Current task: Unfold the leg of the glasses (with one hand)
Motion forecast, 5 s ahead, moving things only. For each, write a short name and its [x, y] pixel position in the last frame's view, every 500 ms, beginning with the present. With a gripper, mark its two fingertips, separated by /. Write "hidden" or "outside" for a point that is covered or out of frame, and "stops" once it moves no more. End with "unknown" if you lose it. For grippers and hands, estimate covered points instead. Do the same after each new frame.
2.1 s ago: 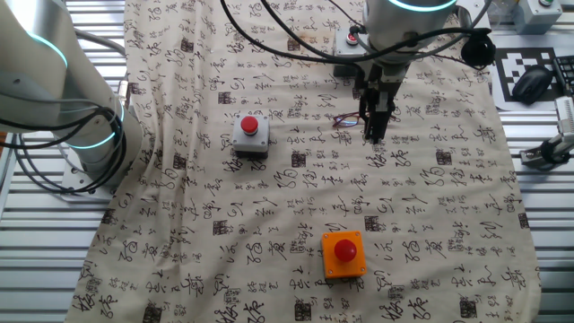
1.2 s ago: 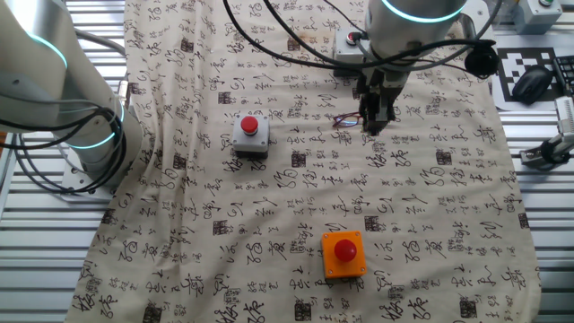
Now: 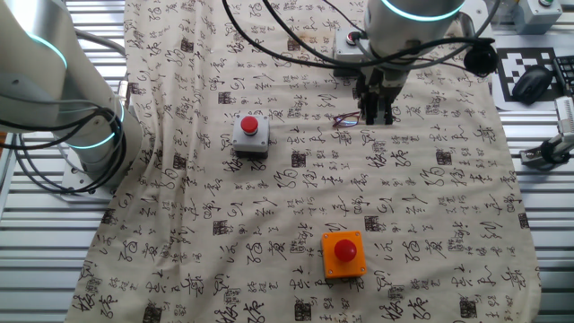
gripper: [364, 119]/[364, 119] [363, 119]/[363, 119] [360, 119]/[360, 119] [381, 105]/[381, 105] [396, 99]/[396, 99] [393, 96]/[393, 96] [393, 96]/[393, 96] [390, 94]/[390, 94] [389, 100]/[389, 100] [388, 101]/[388, 101] [388, 107]/[388, 108]

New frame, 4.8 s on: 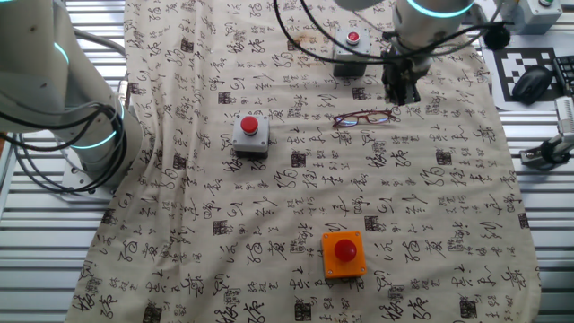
gripper: [388, 102]/[388, 102] [388, 108]/[390, 115] [384, 107]/[386, 115] [382, 109]/[384, 117] [380, 111]/[382, 119] [380, 111]/[382, 119] [381, 114]/[381, 114] stops

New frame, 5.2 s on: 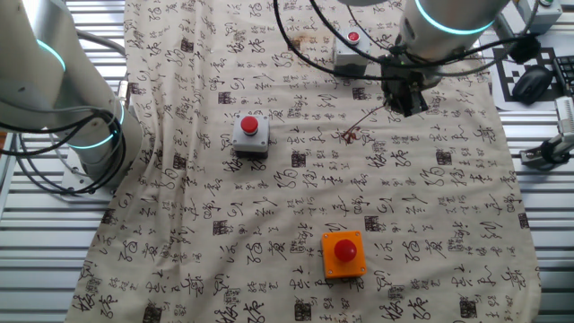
red-framed glasses: [358, 127] [357, 128] [357, 128] [358, 128] [362, 126] [371, 124] [380, 126] [389, 128] [388, 130] [390, 124] [388, 131]
gripper: [387, 107]/[387, 108] [386, 107]/[386, 107] [384, 107]/[385, 107] [386, 109]/[386, 110] [393, 102]/[393, 102] [398, 103]/[398, 104] [407, 108]/[408, 108] [414, 106]/[414, 107] [413, 108]/[414, 108] [415, 100]/[415, 101] [414, 99]/[415, 100]

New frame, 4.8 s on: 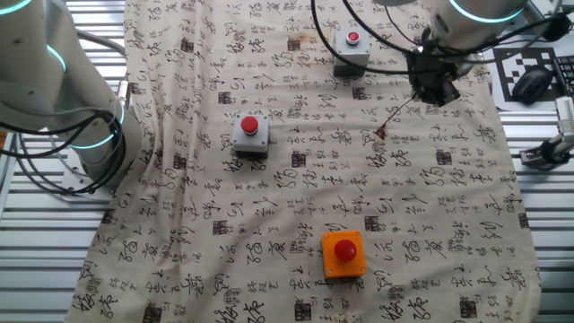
red-framed glasses: [391, 121] [383, 146] [379, 157] stops
gripper: [415, 99]/[415, 100] [412, 96]/[417, 104] [409, 96]/[414, 103] [404, 107]/[404, 107] [389, 104]/[389, 104] [383, 103]/[383, 103] [379, 103]/[379, 103] [379, 103]/[379, 103] [378, 103]/[378, 103] [383, 118]/[383, 118] [384, 124]/[384, 124]

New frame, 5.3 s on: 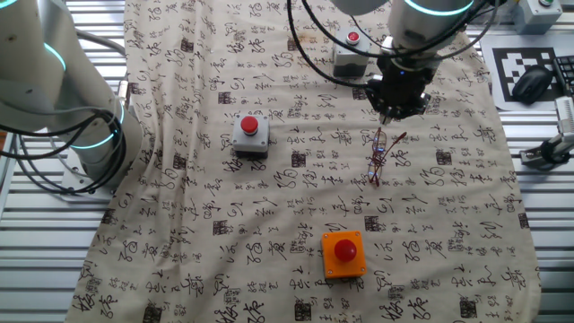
red-framed glasses: [380, 155] [380, 155] [380, 155] [380, 155] [379, 158] [379, 164] [383, 175] [384, 179] stops
gripper: [384, 123]/[384, 123] [397, 123]/[397, 123] [405, 130]/[405, 130] [397, 145]/[397, 145] [389, 154]/[389, 154] [385, 161]/[385, 161] [384, 161]/[384, 161] [389, 159]/[389, 159] [393, 150]/[393, 150] [379, 131]/[392, 138] [375, 127]/[391, 137]

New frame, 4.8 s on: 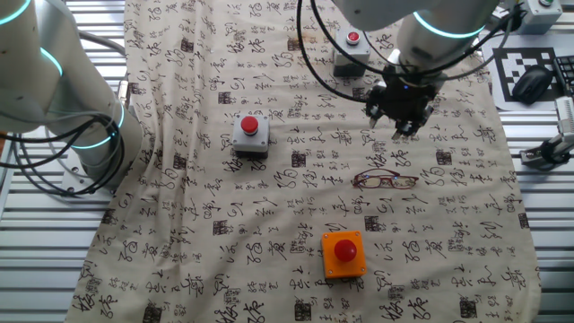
gripper: [375, 128]/[391, 137] [376, 131]/[394, 140] [382, 140]/[399, 151] [384, 139]/[397, 152] [401, 153]/[413, 168] [402, 158]/[414, 173] [405, 157]/[414, 173] [407, 165]/[414, 182] [404, 167]/[411, 184] [404, 167]/[411, 184] [407, 170]/[409, 180]

